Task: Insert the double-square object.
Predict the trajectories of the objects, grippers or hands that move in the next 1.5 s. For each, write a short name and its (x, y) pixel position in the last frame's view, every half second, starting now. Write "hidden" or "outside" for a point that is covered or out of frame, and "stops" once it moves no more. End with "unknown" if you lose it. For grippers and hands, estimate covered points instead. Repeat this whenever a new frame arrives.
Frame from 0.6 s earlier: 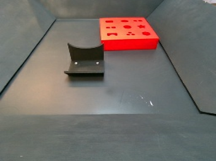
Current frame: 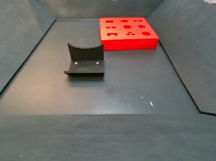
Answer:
blue double-square peg: (114, 0) (117, 2) (118, 5) (113, 9)

